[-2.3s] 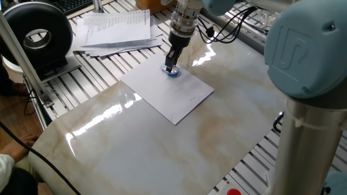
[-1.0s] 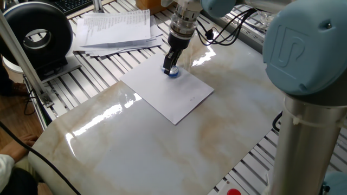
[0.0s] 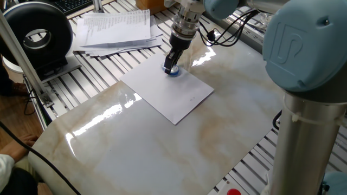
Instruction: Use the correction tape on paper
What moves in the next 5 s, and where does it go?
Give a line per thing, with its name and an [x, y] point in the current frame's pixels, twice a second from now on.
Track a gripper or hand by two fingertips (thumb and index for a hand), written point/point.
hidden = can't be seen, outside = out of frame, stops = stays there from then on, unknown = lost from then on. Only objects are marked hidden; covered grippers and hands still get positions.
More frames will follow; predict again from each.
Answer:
blue and clear correction tape dispenser: [170, 69] [173, 68] [176, 64] [185, 64] [195, 64] [200, 71] [205, 76] [210, 76] [212, 70] [214, 59] [216, 51]
gripper: [167, 72]/[171, 67] [169, 70]/[172, 66] [173, 65]/[173, 65] [182, 65]/[182, 65] [193, 66]/[193, 66] [199, 73]/[199, 73] [203, 78]/[204, 78] [209, 77]/[210, 77] [209, 72]/[210, 72] [213, 62]/[213, 61] [214, 55]/[214, 55]

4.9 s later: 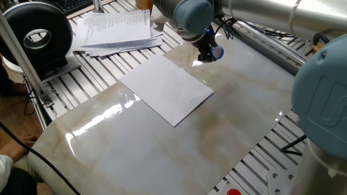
blue and clear correction tape dispenser: [216, 53] [217, 47] [219, 46] [212, 54] [206, 62] [194, 65] [183, 68] [171, 72] [171, 73] [171, 75] [171, 77]
gripper: [214, 55]/[214, 55] [216, 50]/[216, 49] [217, 48]/[217, 48] [215, 52]/[215, 52] [205, 63]/[206, 62] [189, 65]/[189, 64] [172, 69]/[173, 68] [168, 73]/[169, 72] [167, 77]/[173, 71] [164, 80]/[172, 70] [168, 77]/[175, 69]

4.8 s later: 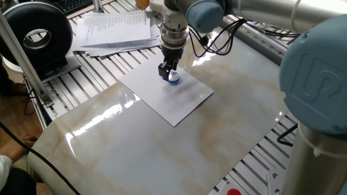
human hand: [28, 136]/[39, 138] [28, 136]/[39, 138] [29, 136]/[39, 138] [30, 142]/[38, 145] [43, 141]/[51, 144] [108, 107]/[117, 107] [160, 80]/[171, 75] [166, 80]/[178, 72] [173, 83]/[182, 76] [174, 85]/[180, 75] [171, 84]/[181, 75]
gripper: [165, 79]/[173, 69] [173, 73]/[177, 69] [180, 68]/[180, 68] [181, 66]/[181, 65] [184, 64]/[184, 63] [187, 61]/[187, 61] [195, 60]/[195, 60] [199, 60]/[199, 60] [198, 61]/[198, 61] [196, 62]/[197, 62] [185, 67]/[189, 65]

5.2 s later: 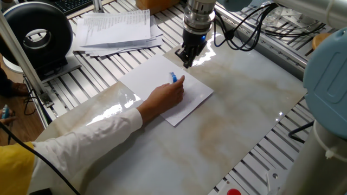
gripper: [184, 67]/[188, 65] [179, 67]/[187, 64] [175, 67]/[183, 64] [169, 67]/[178, 65] [164, 69]/[174, 67] [162, 71]/[172, 70] [164, 72]/[173, 70] [166, 72]/[175, 71] [166, 73]/[175, 72] stops

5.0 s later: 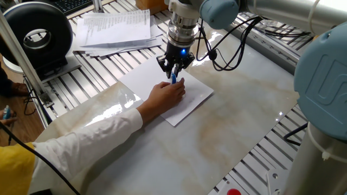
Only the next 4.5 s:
blue and clear correction tape dispenser: [173, 79] [173, 79] [174, 78] [174, 78] [178, 78] [189, 83] [197, 90] [202, 95] [203, 97] [200, 97]
human hand: [170, 83]/[183, 78] [164, 85]/[178, 80] [151, 88]/[164, 84] [137, 91]/[149, 88] [85, 133]/[97, 120] [63, 151]/[77, 130] [66, 148]/[78, 129] [68, 146]/[78, 129] stops
gripper: [167, 76]/[175, 75] [167, 76]/[174, 75] [168, 76]/[173, 76] [171, 75]/[171, 75] [174, 75]/[175, 75] [188, 80]/[188, 80] [195, 87]/[195, 87] [201, 94]/[201, 94] [202, 94]/[203, 94] [199, 94]/[200, 94]

